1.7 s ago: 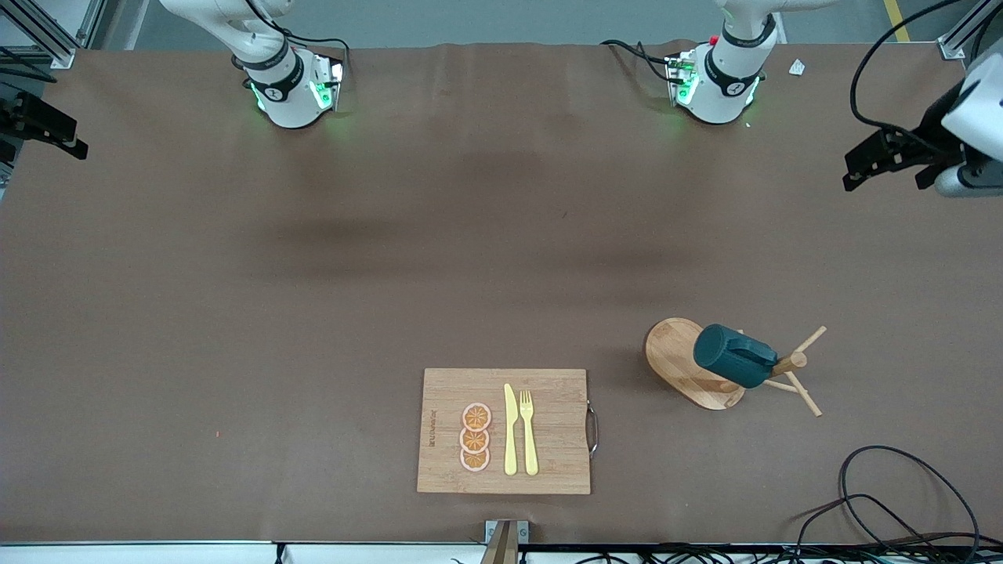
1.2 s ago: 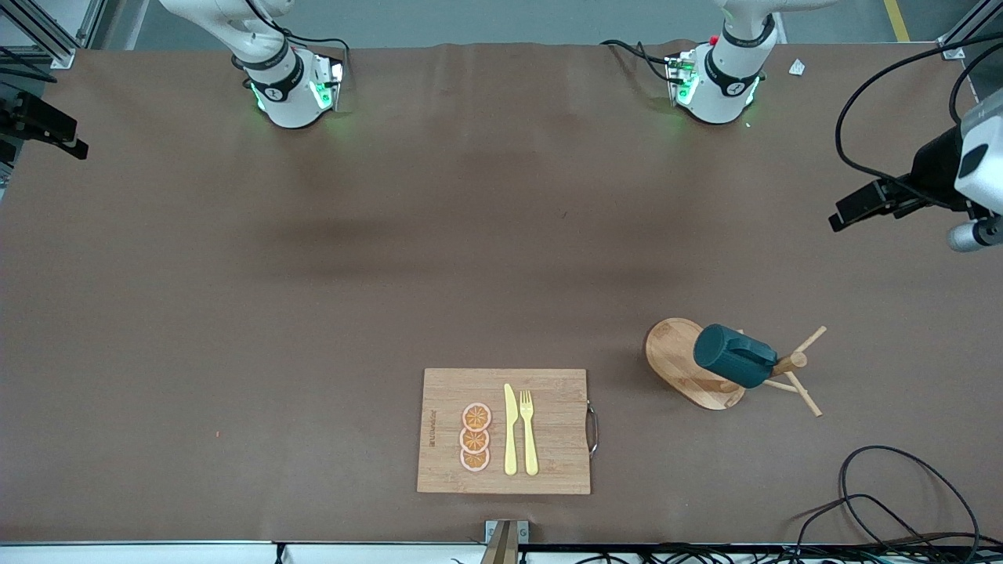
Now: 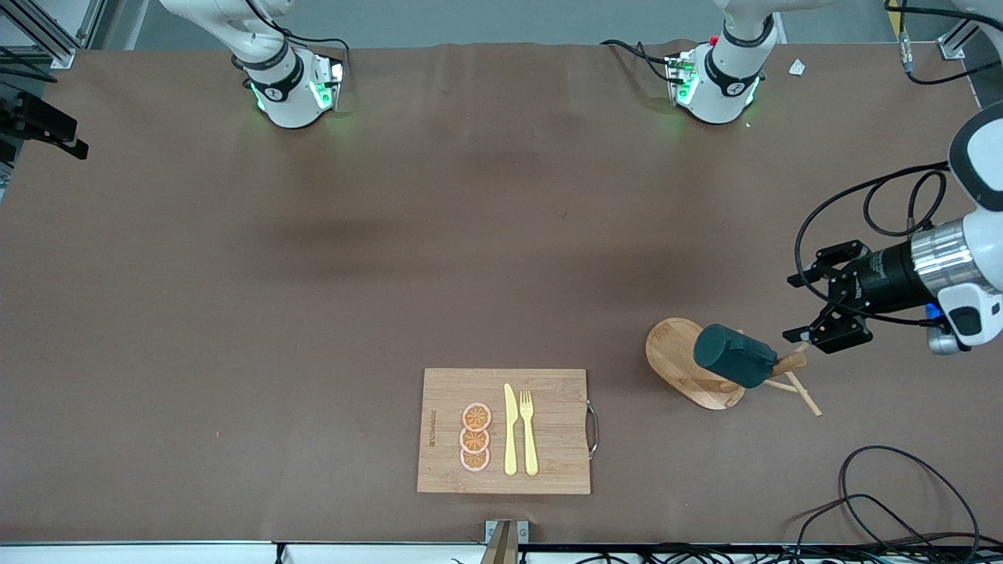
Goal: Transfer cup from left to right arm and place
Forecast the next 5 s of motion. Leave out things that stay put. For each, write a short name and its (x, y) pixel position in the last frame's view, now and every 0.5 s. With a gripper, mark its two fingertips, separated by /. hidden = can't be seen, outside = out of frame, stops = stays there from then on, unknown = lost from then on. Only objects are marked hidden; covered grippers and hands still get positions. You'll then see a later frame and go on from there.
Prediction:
dark teal cup: (733, 356) (733, 356) (733, 356) (733, 356) (733, 356) (733, 356) (720, 349) (700, 339) (681, 330) (603, 309) (514, 307)
robot's left gripper: (787, 337)/(790, 286) (768, 358)/(771, 308) (757, 370)/(760, 321) (747, 373)/(750, 325) (735, 376)/(740, 328) (734, 376)/(738, 328) (730, 374)/(734, 332) (731, 376)/(732, 334) (686, 356)/(692, 313) (599, 322)/(617, 285) (485, 310)/(518, 290)
robot's right gripper: (16, 155)/(84, 153) (16, 155)/(84, 153) (16, 155)/(85, 153) (16, 155)/(85, 153) (16, 155)/(85, 153) (16, 155)/(85, 153) (16, 155)/(85, 153) (16, 155)/(84, 153) (10, 154)/(79, 152) (14, 160)/(81, 160) (29, 218)/(89, 220)

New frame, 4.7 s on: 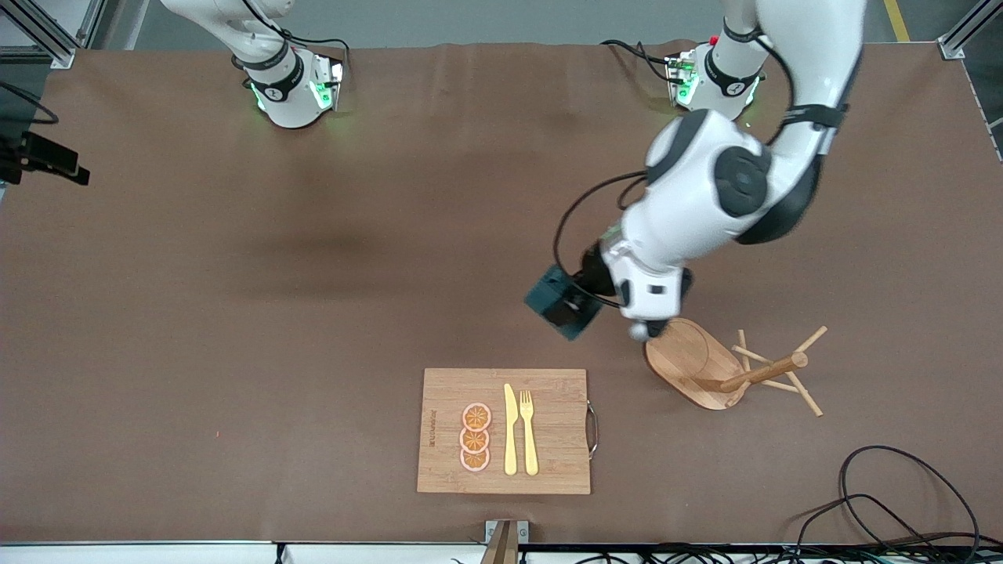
dark teal cup: (563, 301) (484, 309) (440, 291) (436, 290) (432, 288) (429, 287) (429, 287) (430, 285) (433, 282) stops
robot's left gripper: (547, 315)/(572, 284) (457, 303)/(494, 291) (421, 283)/(458, 286) (414, 288)/(445, 300) (411, 289)/(444, 299) (420, 270)/(458, 276) (433, 246)/(471, 237) (468, 238)/(503, 217) (521, 266)/(560, 240) (601, 297)/(649, 271) (696, 314)/(753, 293)
robot's right gripper: (23, 179)/(86, 180) (25, 238)/(84, 237) (49, 268)/(103, 273) (118, 299)/(161, 310) (214, 291)/(252, 314) (303, 281)/(335, 310) (319, 283)/(350, 312) (355, 281)/(390, 304) (376, 275)/(411, 294) (390, 267)/(426, 285) (373, 274)/(410, 291)

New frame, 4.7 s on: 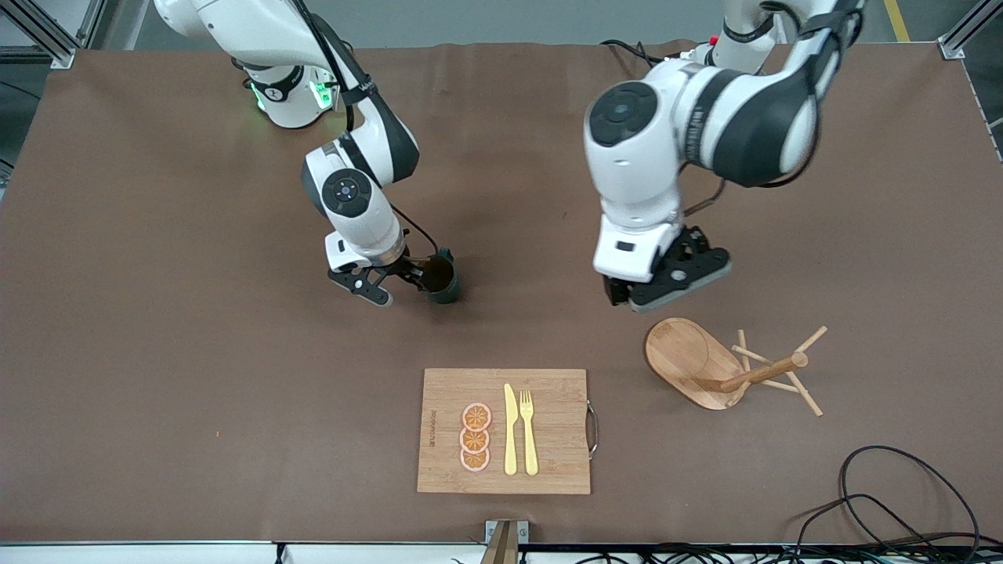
dark teal cup: (437, 277) (437, 277) (437, 277) (421, 278) (377, 281) (303, 287) (248, 287) (229, 283) stops
robot's left gripper: (636, 305)/(688, 281) (750, 318)/(813, 300) (806, 280)/(874, 265) (879, 225)/(950, 216) (884, 188)/(953, 180) (897, 172)/(967, 164) (891, 172)/(961, 165) (875, 171)/(946, 167) (853, 167)/(924, 166) (863, 170)/(932, 168) (862, 173)/(932, 171)
robot's right gripper: (387, 270)/(422, 287) (376, 271)/(413, 287) (399, 257)/(436, 269) (414, 266)/(423, 269) (385, 275)/(387, 275) (282, 305)/(283, 303) (227, 304)/(228, 302) (215, 296)/(216, 294) (213, 298)/(214, 296) (211, 297)/(212, 295) (205, 305)/(216, 282)

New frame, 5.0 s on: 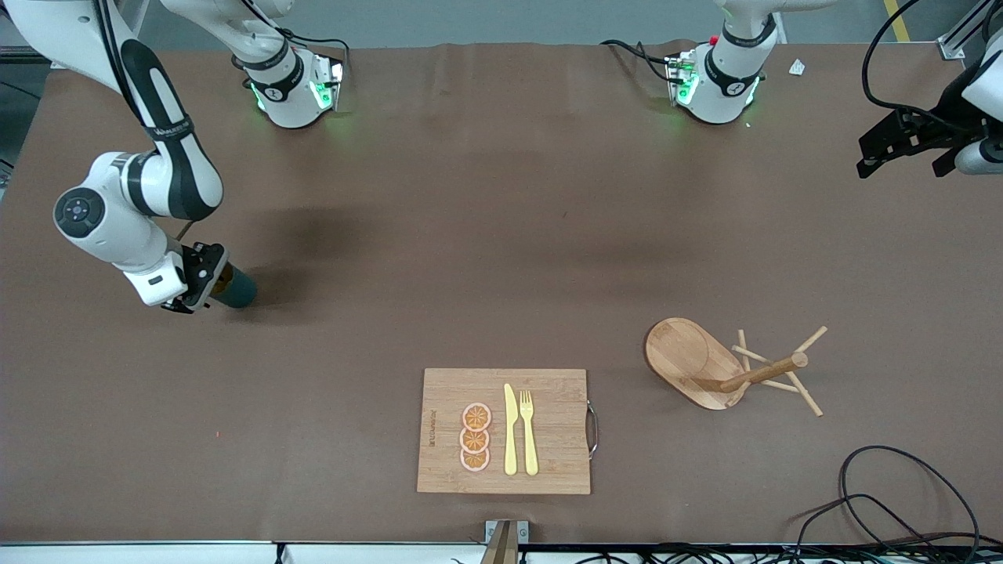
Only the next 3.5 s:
robot's right gripper: (204, 304)/(216, 280) (156, 297)/(194, 264) (111, 278)/(164, 262) (74, 247)/(133, 246) (30, 236)/(97, 237) (45, 224)/(106, 225) (39, 211)/(101, 211) (42, 191)/(106, 193)

